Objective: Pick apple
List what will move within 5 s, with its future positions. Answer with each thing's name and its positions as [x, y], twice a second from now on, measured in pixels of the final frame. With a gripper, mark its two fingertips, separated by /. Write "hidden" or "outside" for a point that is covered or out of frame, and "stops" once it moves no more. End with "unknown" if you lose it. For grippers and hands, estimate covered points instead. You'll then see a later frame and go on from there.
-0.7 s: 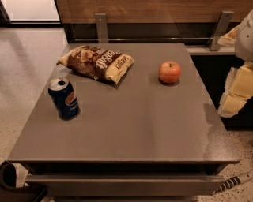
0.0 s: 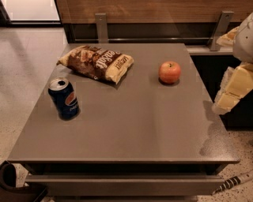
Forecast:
red apple: [170, 73] [170, 73] [170, 73] [170, 73] [170, 73] [170, 73] [170, 73] [169, 73] [168, 73] [167, 73] [169, 60]
robot gripper: [215, 110]/[217, 41] [197, 104]/[213, 51] [186, 95]/[210, 51] [178, 85]/[209, 47] [172, 82]/[205, 48] [167, 82]/[198, 52] [161, 81]/[184, 58] [158, 79]/[170, 64] [157, 78]/[167, 65] [156, 78]/[166, 65] [158, 67]/[168, 52]

